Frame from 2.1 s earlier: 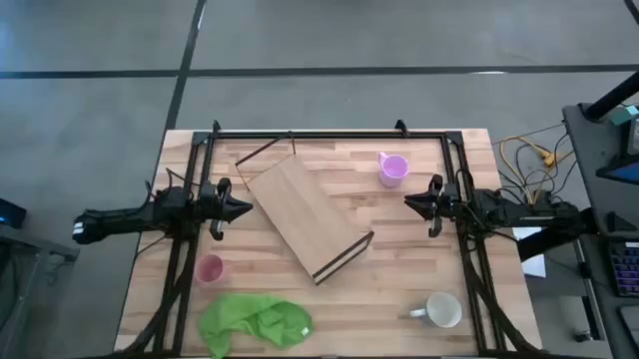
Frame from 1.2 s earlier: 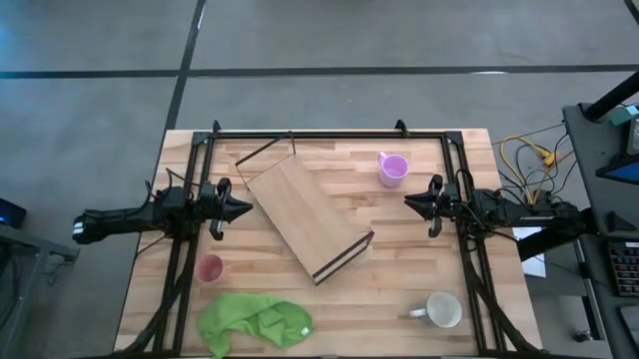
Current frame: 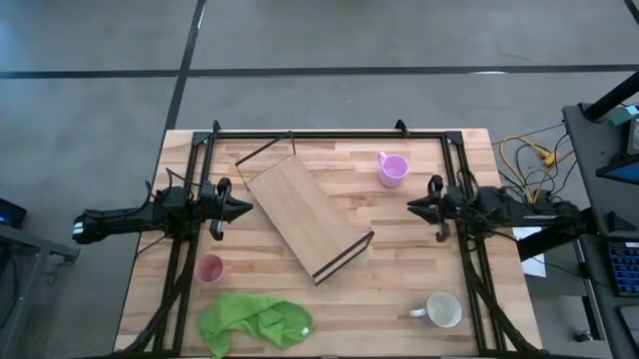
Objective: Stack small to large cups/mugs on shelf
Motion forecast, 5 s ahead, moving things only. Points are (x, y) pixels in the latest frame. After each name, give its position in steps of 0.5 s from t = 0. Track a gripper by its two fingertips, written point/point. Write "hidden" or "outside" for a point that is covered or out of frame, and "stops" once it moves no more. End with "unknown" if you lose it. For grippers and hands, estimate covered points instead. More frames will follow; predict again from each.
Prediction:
robot's left gripper: (253, 207)/(253, 207) (252, 207)/(252, 207) (250, 208)/(250, 208) (242, 194)/(242, 194) (246, 191)/(246, 191) stops
robot's right gripper: (409, 208)/(408, 204) (421, 174)/(422, 170) (417, 140)/(417, 136) (413, 168)/(415, 165) (396, 169)/(398, 165) (393, 171)/(395, 167) (400, 168)/(401, 164) (394, 172)/(396, 168) (404, 180)/(407, 172) (393, 180)/(395, 172) (394, 177)/(397, 170)

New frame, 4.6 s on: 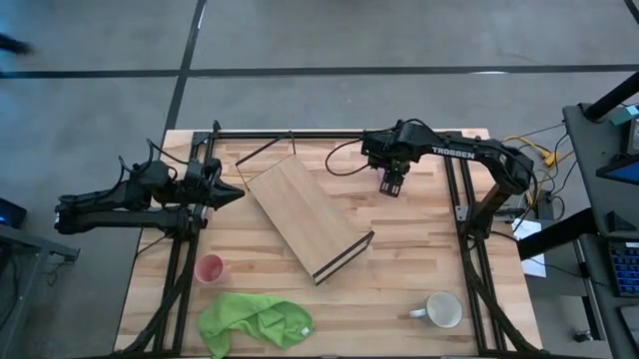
purple mug: hidden hidden hidden (394, 168) (370, 156) (338, 147) (312, 156) (289, 172) (286, 174) stops
robot's left gripper: (249, 193)/(249, 193) (249, 193)/(249, 193) (250, 193)/(250, 193) (251, 194)/(251, 194) (250, 192)/(250, 192) (255, 192)/(255, 192) (258, 191)/(258, 191) (245, 167)/(245, 167) stops
robot's right gripper: (392, 178)/(395, 170) (392, 176)/(394, 169) (389, 175)/(392, 168) (388, 177)/(391, 171) (373, 168)/(373, 168) (341, 149)/(341, 149) (314, 172)/(314, 172) (296, 180)/(296, 179) (293, 183)/(293, 183) (290, 184)/(290, 184) (291, 180)/(291, 179)

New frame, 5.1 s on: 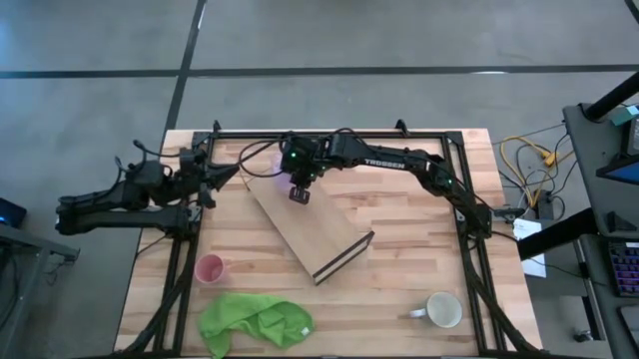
robot's left gripper: (244, 166)/(244, 166) (242, 159)/(242, 159) (241, 158)/(241, 158) (248, 161)/(248, 161) (248, 161)/(248, 161) (248, 161)/(248, 161) (248, 160)/(248, 160) (258, 163)/(258, 163) (269, 164)/(271, 168) (268, 186)/(269, 189) (232, 239)/(233, 242)
robot's right gripper: (291, 180)/(291, 179) (290, 181)/(290, 179) (300, 170)/(300, 170) (312, 167)/(312, 167) (307, 165)/(307, 165) (301, 169)/(301, 169) (302, 168)/(302, 168) (318, 172)/(318, 172) (334, 179)/(334, 179) (349, 197)/(350, 193) (350, 199)/(351, 195)

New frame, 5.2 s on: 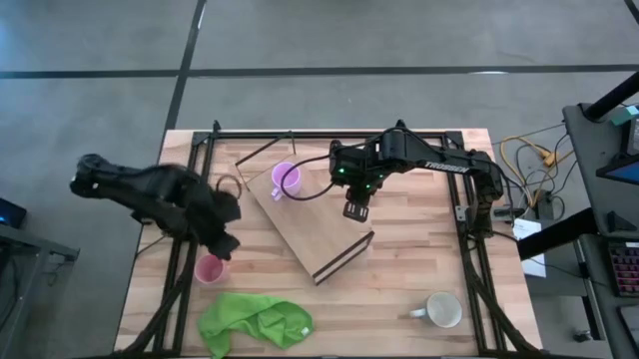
pink cup: (210, 269) (210, 269) (210, 269) (209, 269) (207, 268) (206, 266) (219, 265) (244, 232) (276, 203) (291, 203) (298, 204)
robot's left gripper: (229, 257)/(232, 260) (232, 278)/(237, 281) (231, 276)/(235, 278) (222, 272)/(227, 274) (222, 276)/(226, 278) (223, 277)/(224, 277) (230, 281)/(230, 281) (259, 240)/(259, 240) (291, 212)/(291, 212) (305, 213)/(305, 213) (307, 213)/(307, 213)
robot's right gripper: (350, 199)/(351, 195) (350, 200)/(351, 195) (352, 200)/(353, 196) (357, 202)/(358, 198) (357, 202)/(358, 198) (357, 202)/(358, 198) (357, 202)/(357, 197) (359, 194)/(360, 189) (374, 184)/(375, 179) (398, 186)/(400, 183) (398, 181)/(400, 178)

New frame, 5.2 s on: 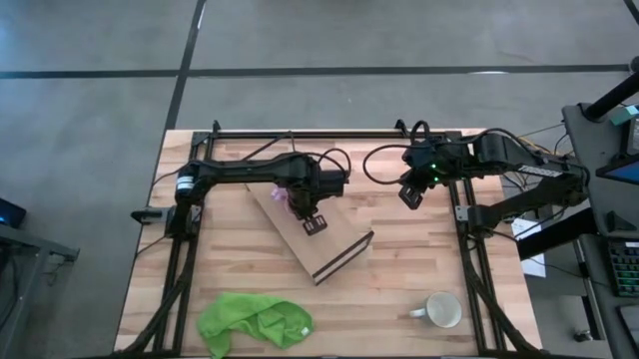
robot's left gripper: (308, 214)/(308, 214) (311, 215)/(311, 215) (310, 218)/(310, 218) (313, 215)/(315, 219) (314, 213)/(316, 217) (313, 215)/(315, 219) (310, 208)/(313, 212) (312, 208)/(314, 212) (313, 209)/(314, 214) (320, 207)/(322, 212) (325, 207)/(327, 211)
robot's right gripper: (398, 181)/(400, 178) (398, 181)/(400, 178) (398, 181)/(400, 178) (398, 181)/(400, 178) (398, 182)/(400, 178) (408, 202)/(409, 198) (437, 231)/(438, 228) (455, 260)/(456, 256) (448, 283)/(449, 279) (456, 291)/(457, 286) (447, 291)/(447, 285)

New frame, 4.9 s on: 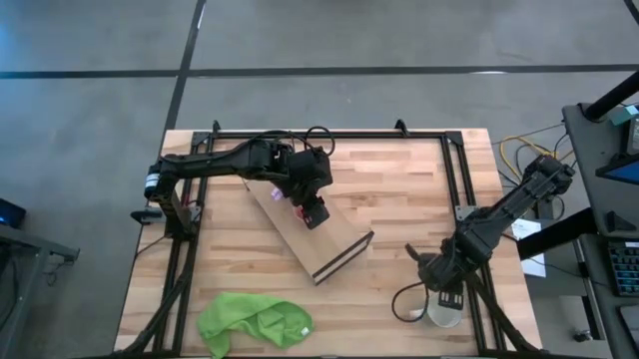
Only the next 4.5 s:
white mug: (441, 310) (441, 311) (441, 311) (441, 311) (440, 309) (438, 306) (437, 304) (435, 301) (422, 275) (410, 250)
robot's right gripper: (447, 291)/(448, 284) (446, 292)/(447, 286) (447, 299)/(447, 293) (445, 296)/(446, 290) (438, 294)/(439, 288) (438, 292)/(439, 287) (438, 290)/(438, 289) (444, 284)/(444, 284) (445, 262)/(445, 262) (428, 240)/(428, 240)

